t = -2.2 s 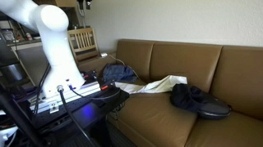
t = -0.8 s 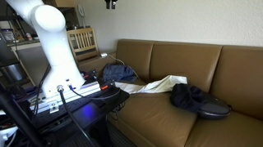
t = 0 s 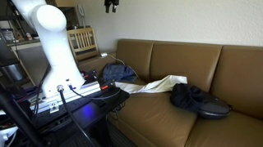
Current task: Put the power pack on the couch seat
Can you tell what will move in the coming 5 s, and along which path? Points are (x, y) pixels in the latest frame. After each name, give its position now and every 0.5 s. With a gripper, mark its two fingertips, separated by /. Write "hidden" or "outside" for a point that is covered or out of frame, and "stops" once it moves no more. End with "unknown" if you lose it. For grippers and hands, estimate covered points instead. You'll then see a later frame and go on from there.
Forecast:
gripper: (114, 12)/(108, 13) (103, 28)/(95, 27) (102, 34)/(96, 32) (99, 37)/(93, 34) (90, 42)/(84, 39) (90, 43)/(85, 39) (92, 52)/(88, 48) (99, 54)/(96, 49) (104, 53)/(102, 47) (105, 52)/(105, 46) (107, 55)/(108, 49)

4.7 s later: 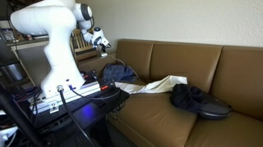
gripper: (105, 52)/(105, 46) (107, 56)/(109, 51) (107, 54)/(110, 49) (106, 52)/(108, 47) (106, 52)/(109, 47) (105, 54)/(110, 51) (103, 55)/(109, 54) (103, 58)/(110, 57) (104, 58)/(111, 58) (104, 54)/(111, 54) (101, 53)/(107, 55)

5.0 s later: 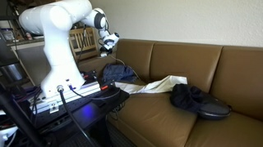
white power pack with cable: (104, 55) (104, 55) (104, 55) (104, 55) (103, 55) (102, 55) (102, 55) (112, 51) (123, 47) (135, 42) (141, 53)
gripper: (101, 53)/(107, 55) (101, 56)/(108, 58) (102, 57)/(108, 58) (102, 55)/(108, 57) (100, 55)/(104, 57) (102, 56)/(103, 57) (102, 56)/(103, 57) (114, 53)/(115, 53) (128, 44)/(128, 44) (139, 41)/(139, 41) (146, 47)/(147, 47)

